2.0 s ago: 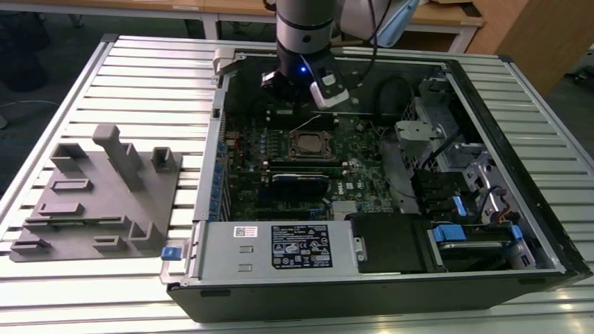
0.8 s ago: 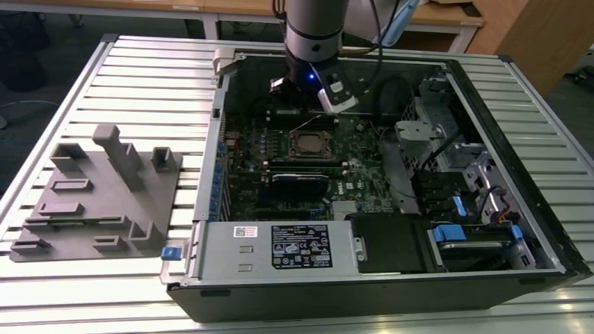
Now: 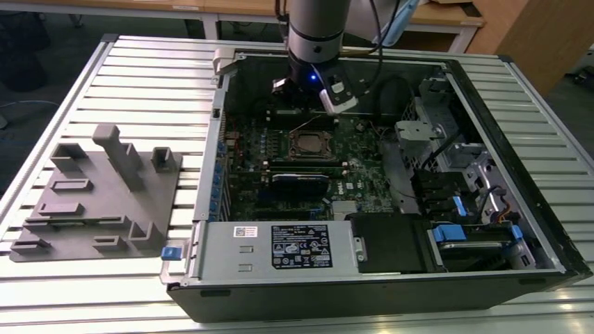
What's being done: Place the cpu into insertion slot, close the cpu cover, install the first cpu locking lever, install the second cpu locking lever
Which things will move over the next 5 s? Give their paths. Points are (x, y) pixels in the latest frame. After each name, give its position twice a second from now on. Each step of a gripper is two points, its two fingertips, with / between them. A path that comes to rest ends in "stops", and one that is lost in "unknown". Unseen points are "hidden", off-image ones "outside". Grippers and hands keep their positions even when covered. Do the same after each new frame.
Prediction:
gripper: (305, 117)/(305, 117) (307, 116)/(307, 116) (308, 117)/(308, 117) (308, 120)/(308, 120) (308, 121)/(308, 121) (309, 121)/(309, 121) (312, 121)/(312, 121) stops

